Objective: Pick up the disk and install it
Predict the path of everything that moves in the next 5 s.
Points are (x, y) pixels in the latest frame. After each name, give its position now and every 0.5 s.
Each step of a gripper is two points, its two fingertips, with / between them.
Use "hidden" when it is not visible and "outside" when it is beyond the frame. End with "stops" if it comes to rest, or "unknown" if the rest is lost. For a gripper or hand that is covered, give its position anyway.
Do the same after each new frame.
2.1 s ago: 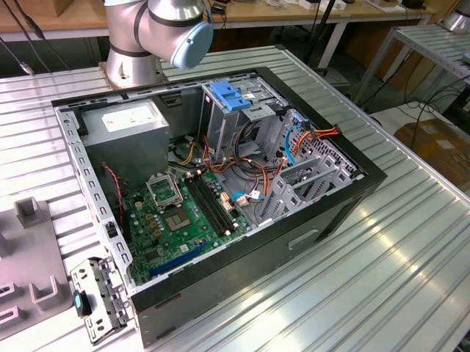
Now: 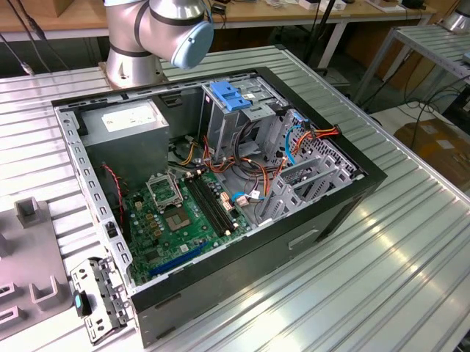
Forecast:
hard disk in blue caddy: hidden hidden hidden hidden hidden hidden (0, 122) (3, 114) (5, 108) (8, 98) (11, 89)

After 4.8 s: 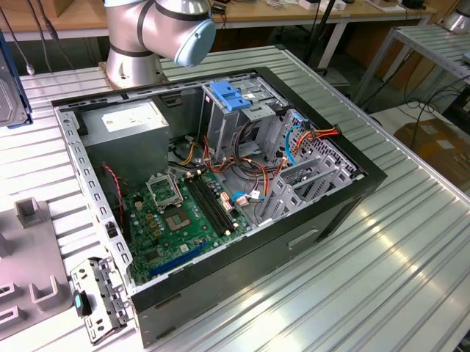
hard disk in blue caddy: (10, 91) (12, 87) (14, 81) (20, 73) (26, 67) (33, 64) (46, 62) (58, 61) (75, 58) (90, 57) (103, 56)
gripper: outside outside outside outside outside outside outside (13, 30)/(16, 43) (34, 29)/(38, 41) (53, 28)/(58, 40) (69, 27)/(74, 38)

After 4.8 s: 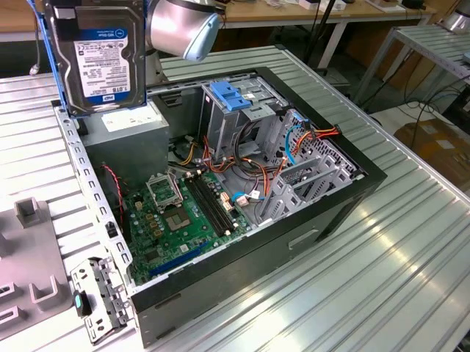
hard disk in blue caddy: (98, 56) (109, 56) (118, 56) (123, 58) (129, 60) (138, 62) (148, 63) (155, 65) (157, 65) stops
gripper: (63, 27)/(68, 39) (77, 26)/(83, 38) (86, 27)/(92, 39) (91, 31)/(97, 42) (96, 33)/(102, 44) (111, 34)/(118, 45) (121, 36)/(128, 47) (127, 39)/(134, 50) stops

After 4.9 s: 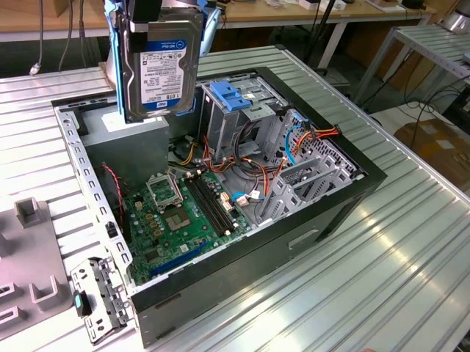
hard disk in blue caddy: (159, 65) (161, 67) (163, 70) (164, 73) (172, 78) (180, 83) (188, 88) (193, 92) (195, 95) (199, 97) (207, 96)
gripper: (130, 39)/(137, 50) (131, 39)/(138, 51) (133, 42)/(140, 54) (137, 48)/(144, 60) (142, 56)/(150, 68) (150, 65)/(159, 78) (162, 68)/(171, 80) (165, 68)/(174, 81) (167, 70)/(176, 83) (171, 74)/(180, 88) (178, 74)/(188, 87)

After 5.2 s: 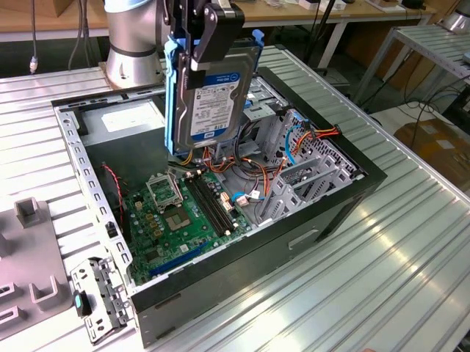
hard disk in blue caddy: (211, 96) (216, 100) (221, 104) (228, 111) (237, 112) (248, 110) (259, 108) (269, 106) (278, 104) (286, 105) (293, 109)
gripper: (182, 73)/(191, 86) (188, 73)/(198, 86) (193, 79)/(204, 93) (201, 89)/(212, 103) (207, 91)/(218, 106) (219, 90)/(230, 104) (233, 88)/(245, 101) (246, 86)/(258, 99) (258, 84)/(270, 97) (266, 83)/(278, 95) (273, 89)/(285, 101)

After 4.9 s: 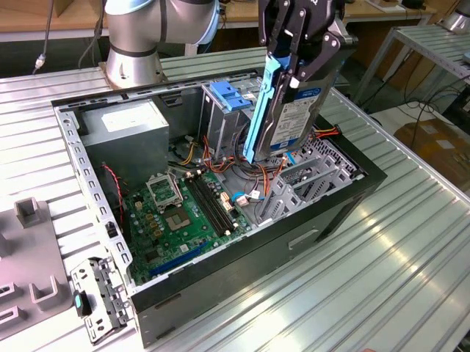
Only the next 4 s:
hard disk in blue caddy: (291, 108) (301, 116) (309, 120) (314, 120) (319, 120) (321, 119) (323, 119) stops
gripper: (271, 87)/(284, 100) (280, 97)/(293, 109) (292, 101)/(305, 114) (300, 102)/(313, 114) (304, 103)/(317, 115) (310, 102)/(323, 114) stops

